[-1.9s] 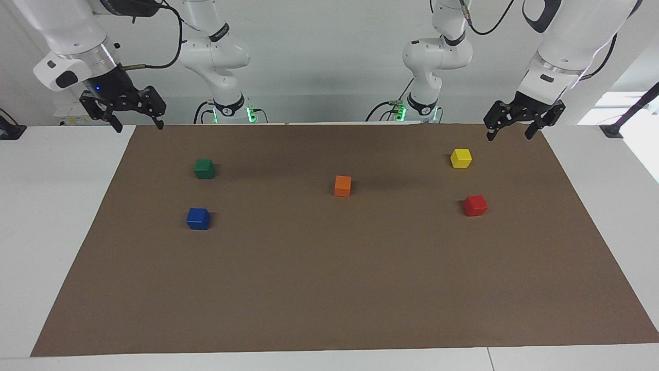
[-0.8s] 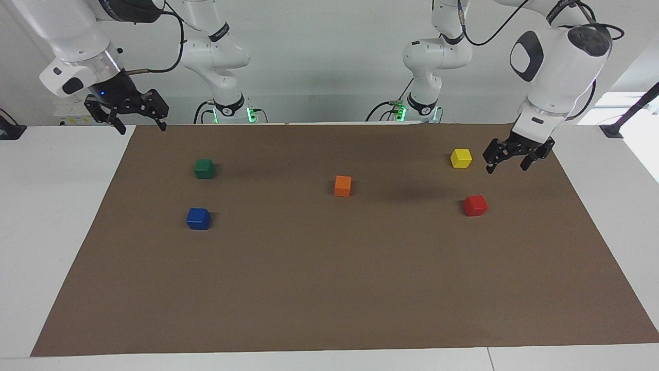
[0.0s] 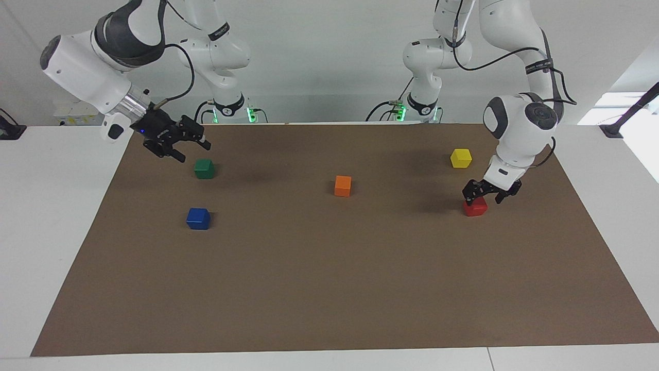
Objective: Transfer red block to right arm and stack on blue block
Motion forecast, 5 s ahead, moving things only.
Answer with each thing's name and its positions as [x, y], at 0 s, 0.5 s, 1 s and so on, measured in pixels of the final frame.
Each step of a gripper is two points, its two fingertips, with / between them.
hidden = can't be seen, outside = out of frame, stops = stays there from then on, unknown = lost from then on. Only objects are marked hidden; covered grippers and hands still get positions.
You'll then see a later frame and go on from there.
red block: [475, 206] [475, 206] [474, 204] [448, 167] [391, 130] [352, 124] [331, 118] stops
robot's left gripper: [470, 204]/[497, 202] [461, 206]/[487, 203] [465, 207]/[480, 205] [445, 170]/[457, 165] [388, 128]/[395, 119] [351, 130]/[352, 116] [330, 127]/[329, 113] [330, 126]/[328, 113] [329, 126]/[328, 113] [348, 131]/[341, 109] [418, 146]/[408, 127]
robot's right gripper: [187, 160]/[210, 148] [221, 166]/[230, 145] [261, 156]/[258, 133] [292, 143]/[277, 122] [317, 129]/[298, 110] [327, 127]/[306, 110] [333, 132]/[312, 115] [342, 125]/[319, 110] [341, 122]/[328, 113] stops

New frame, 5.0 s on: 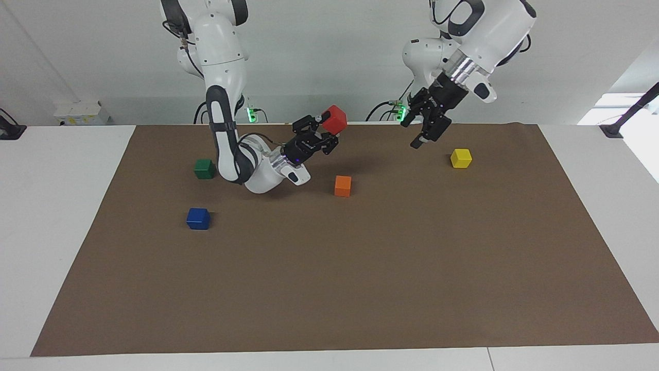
red block: [334, 120] [330, 119] [330, 126] [306, 128] [283, 117] [232, 141] [203, 165] [191, 187] [189, 201] [191, 206] [189, 207]
robot's left gripper: [415, 146]/[404, 126] [460, 149]/[472, 135] [488, 139]/[518, 130] [467, 145]/[499, 138] [481, 145]/[514, 142] [482, 145]/[515, 142] [483, 145]/[516, 142] [484, 145]/[517, 142] stops
robot's right gripper: [343, 123]/[331, 113] [340, 125]/[330, 113] [337, 134]/[335, 121] [309, 137]/[315, 124] [281, 124]/[293, 113] [227, 149]/[245, 145] [194, 162]/[212, 162] [181, 192]/[199, 192] [182, 205]/[199, 205] stops

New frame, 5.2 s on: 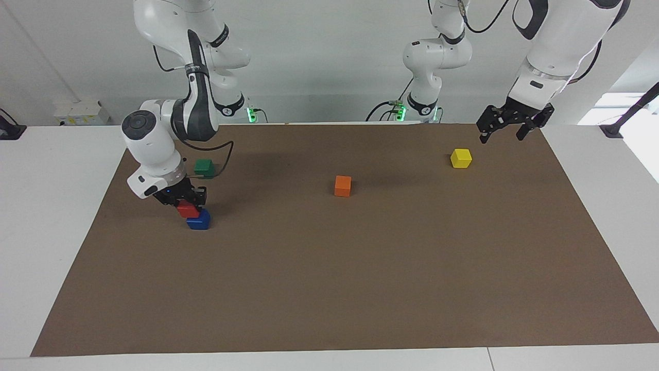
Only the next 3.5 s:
robot's right gripper: [181, 209]/[198, 210] [183, 210]/[200, 210] [179, 209]/[206, 209] [165, 202]/[197, 200] [140, 160]/[177, 156] [126, 126]/[165, 124] [117, 133]/[158, 132] [119, 133]/[159, 132]

